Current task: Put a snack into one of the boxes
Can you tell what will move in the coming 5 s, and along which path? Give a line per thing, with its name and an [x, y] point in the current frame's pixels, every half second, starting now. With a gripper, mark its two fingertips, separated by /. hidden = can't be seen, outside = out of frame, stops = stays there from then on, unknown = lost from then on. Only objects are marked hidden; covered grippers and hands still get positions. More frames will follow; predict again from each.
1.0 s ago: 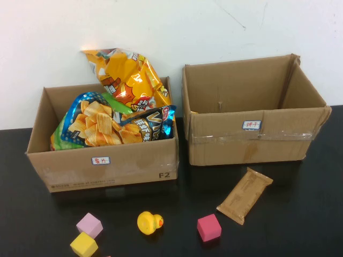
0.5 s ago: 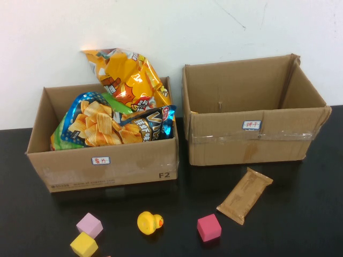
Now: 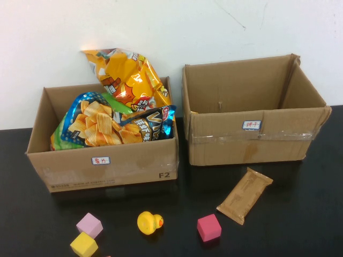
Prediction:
brown wrapped snack bar: [245, 196] [245, 196] [245, 196] [245, 196] [245, 196] [245, 196] [245, 196] [245, 194] [241, 185] [240, 125] [258, 65]
black robot gripper: outside outside outside [279, 176]/[295, 188] [269, 178]/[288, 191] [252, 182]/[277, 196] [235, 187]/[266, 200] [232, 191]/[258, 199] [231, 190]/[253, 185] [230, 135]/[253, 125] [248, 74]/[271, 65]

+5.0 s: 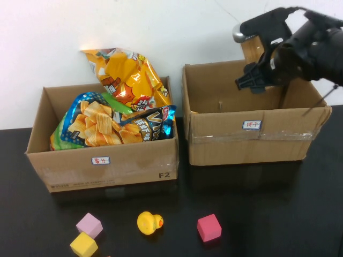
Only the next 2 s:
brown wrapped snack bar: [258, 65] [248, 123] stops
black robot gripper: [248, 74]/[271, 65] [246, 65]/[273, 58] outside outside outside

